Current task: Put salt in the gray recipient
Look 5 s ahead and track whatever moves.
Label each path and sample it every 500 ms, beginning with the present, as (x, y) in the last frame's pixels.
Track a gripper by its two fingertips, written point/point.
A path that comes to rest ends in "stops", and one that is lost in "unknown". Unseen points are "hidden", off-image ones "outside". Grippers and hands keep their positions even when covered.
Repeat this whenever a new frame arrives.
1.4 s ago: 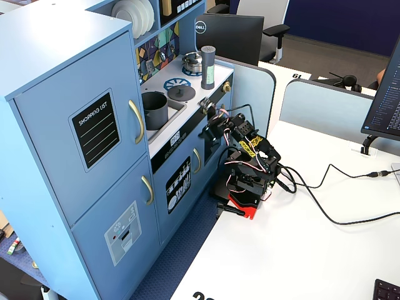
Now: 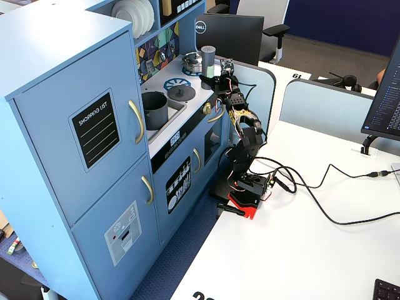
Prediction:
gray cylindrical salt shaker: (208, 67) (208, 67) (196, 68) (176, 69) (161, 73) (150, 79) (149, 78) (149, 80) (148, 73) (162, 70) (176, 66)
black robot gripper: (199, 76)/(214, 75) (194, 68)/(213, 68) (183, 63)/(201, 65) (167, 60)/(181, 66) (155, 69)/(165, 68) (145, 84)/(150, 70) (143, 86)/(149, 69) (144, 88)/(150, 72) (143, 79)/(149, 63) (157, 68)/(166, 63) (171, 56)/(184, 64)

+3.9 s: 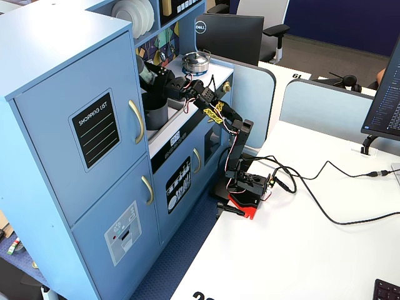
gray cylindrical salt shaker: (146, 74) (160, 70) (173, 67) (186, 65) (197, 64) (207, 63) (207, 65) stops
black robot gripper: (141, 82)/(146, 63) (154, 70)/(163, 63) (168, 58)/(180, 64) (179, 57)/(193, 63) (189, 59)/(204, 62) (197, 61)/(213, 62) (196, 64)/(213, 65) (196, 67)/(213, 69) (197, 83)/(211, 85) (202, 119)/(207, 121) (198, 159)/(200, 161)

